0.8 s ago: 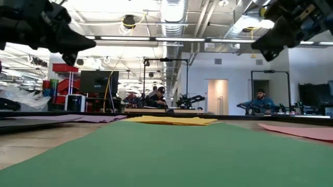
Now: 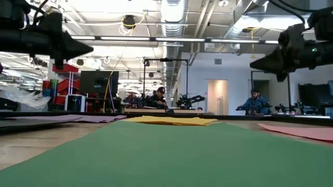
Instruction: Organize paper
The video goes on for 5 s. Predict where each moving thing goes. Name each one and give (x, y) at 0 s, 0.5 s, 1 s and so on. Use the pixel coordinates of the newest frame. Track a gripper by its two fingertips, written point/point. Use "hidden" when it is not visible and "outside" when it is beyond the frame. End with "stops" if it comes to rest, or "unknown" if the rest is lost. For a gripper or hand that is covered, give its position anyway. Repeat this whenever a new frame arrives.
robot's left gripper: (92, 51)/(92, 51) (89, 57)/(89, 57) stops
robot's right gripper: (250, 66)/(250, 66) (254, 79)/(254, 79) stops

